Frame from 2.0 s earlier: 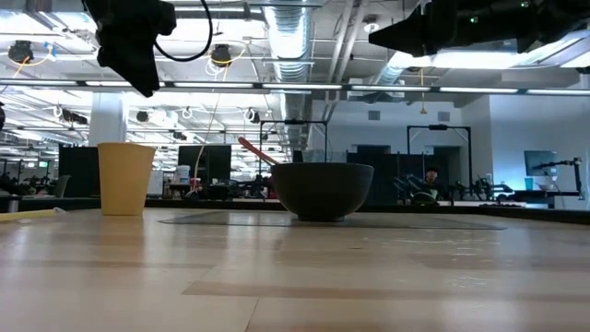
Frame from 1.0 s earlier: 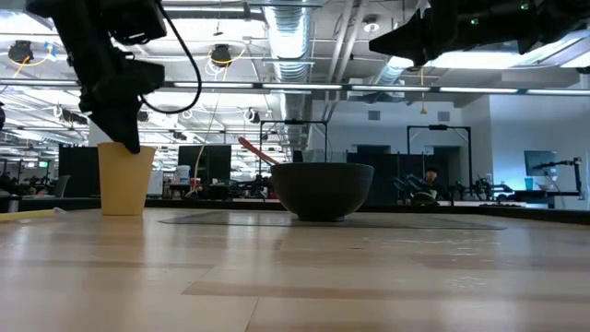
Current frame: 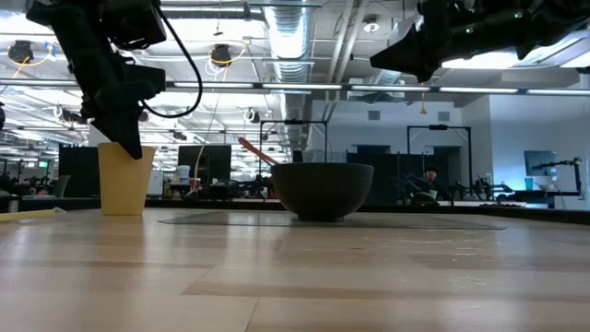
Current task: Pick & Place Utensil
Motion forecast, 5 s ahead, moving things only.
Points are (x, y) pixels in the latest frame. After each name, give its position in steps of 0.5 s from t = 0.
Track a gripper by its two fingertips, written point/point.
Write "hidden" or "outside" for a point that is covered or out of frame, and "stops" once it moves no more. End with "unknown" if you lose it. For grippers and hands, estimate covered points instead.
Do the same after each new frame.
yellow cup: (125, 178) (138, 174) (180, 155) (220, 133) (243, 129) (236, 160) (230, 175) (230, 176) (230, 179) stops
robot's left gripper: (136, 158)/(139, 158) (143, 156)/(143, 156) (193, 128)/(194, 128) (218, 109)/(218, 109) (242, 105)/(243, 105) (245, 138)/(245, 138) (238, 157)/(239, 157) (238, 157)/(239, 157) (237, 160)/(237, 160) (241, 163)/(241, 163) (235, 169)/(239, 168)

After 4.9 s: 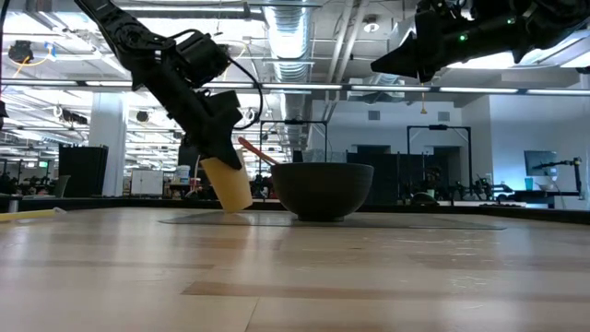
yellow cup: (228, 182) (240, 183) stops
yellow straw: (24, 215) (24, 215) (24, 215) (24, 215) (24, 215) (24, 215) (24, 216) (30, 215) (80, 192) (163, 150) (197, 124)
robot's left gripper: (236, 169)/(239, 168) (238, 140)/(243, 138) (239, 108)/(242, 103) (156, 147)/(159, 144) (52, 197)/(60, 196) (19, 220)/(27, 221) (28, 221)/(29, 221) (42, 219)/(42, 219) (157, 173)/(157, 173) (229, 88)/(229, 88) (248, 43)/(248, 43)

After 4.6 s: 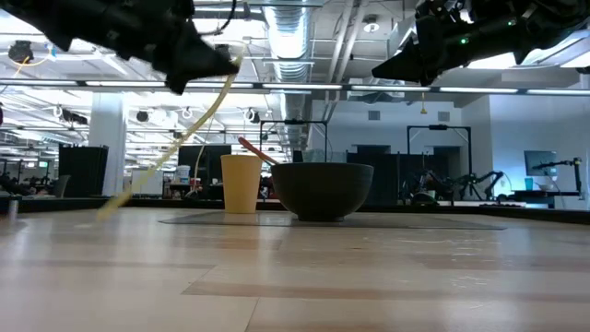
yellow straw: (181, 141) (201, 119) (221, 97) (241, 76) (230, 87) (227, 105) (228, 115) (229, 136) (228, 137) (231, 138) (237, 139)
robot's left gripper: (237, 72)/(237, 72) (248, 44)/(248, 44) (239, 16)/(240, 16) (233, 3)/(234, 3) (231, 26)/(231, 26) (227, 44)/(227, 44) (229, 55)/(230, 55) (233, 83)/(236, 83) (231, 82)/(236, 81) (222, 37)/(226, 34) outside

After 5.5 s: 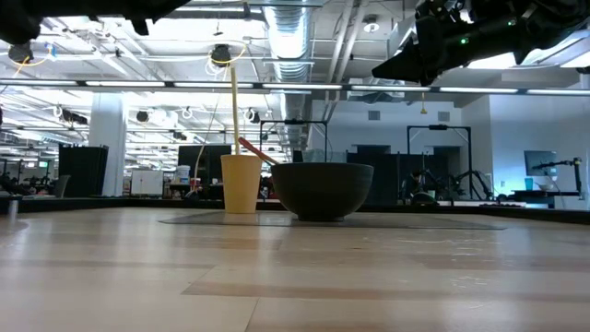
robot's left gripper: outside outside (148, 30)/(137, 25) outside (111, 24)/(95, 17) (111, 28)/(95, 21) (113, 40)/(98, 33) (118, 51)/(103, 45) (122, 59)/(108, 53) stops
robot's right gripper: (372, 73)/(373, 74) (372, 73)/(373, 74) (372, 73)/(373, 74) (372, 73)/(373, 74) (372, 73)/(373, 74) (372, 73)/(373, 74) (372, 74)/(373, 75) (372, 73)/(373, 74) (372, 71)/(372, 72) (410, 47)/(410, 48) (447, 53)/(447, 55)

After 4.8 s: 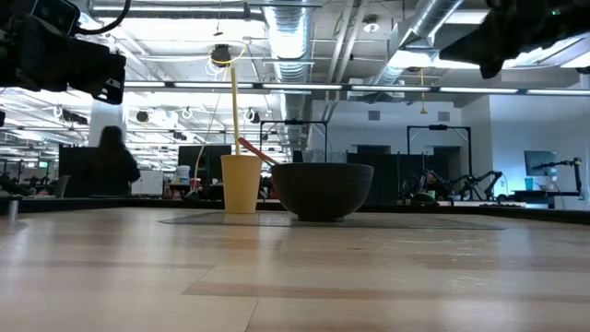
robot's right gripper: (440, 51)/(439, 54) (451, 63)/(450, 65) (446, 88)/(445, 90) (452, 105)/(450, 106) (457, 111)/(455, 113) stops

